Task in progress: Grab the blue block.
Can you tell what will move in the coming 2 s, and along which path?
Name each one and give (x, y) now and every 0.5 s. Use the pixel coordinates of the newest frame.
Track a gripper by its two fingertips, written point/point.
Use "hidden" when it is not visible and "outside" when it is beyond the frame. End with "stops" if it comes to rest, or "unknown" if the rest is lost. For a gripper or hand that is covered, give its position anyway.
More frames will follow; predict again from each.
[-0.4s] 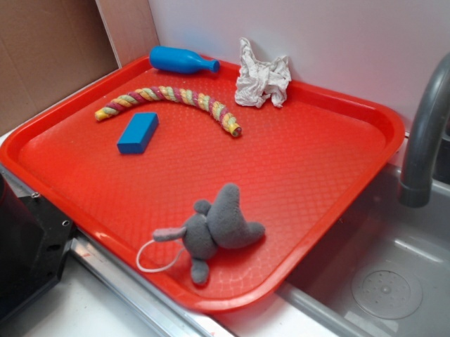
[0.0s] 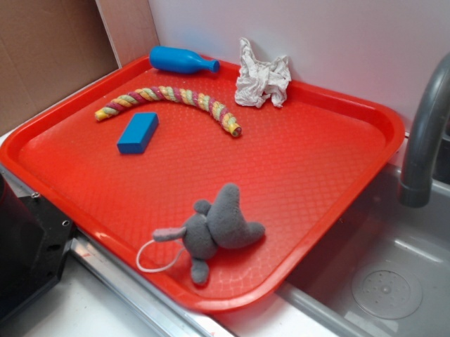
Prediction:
robot's right gripper: outside (71, 46)/(121, 47) (97, 97)/(144, 93) (122, 134)/(166, 134) (126, 141)/(164, 141)

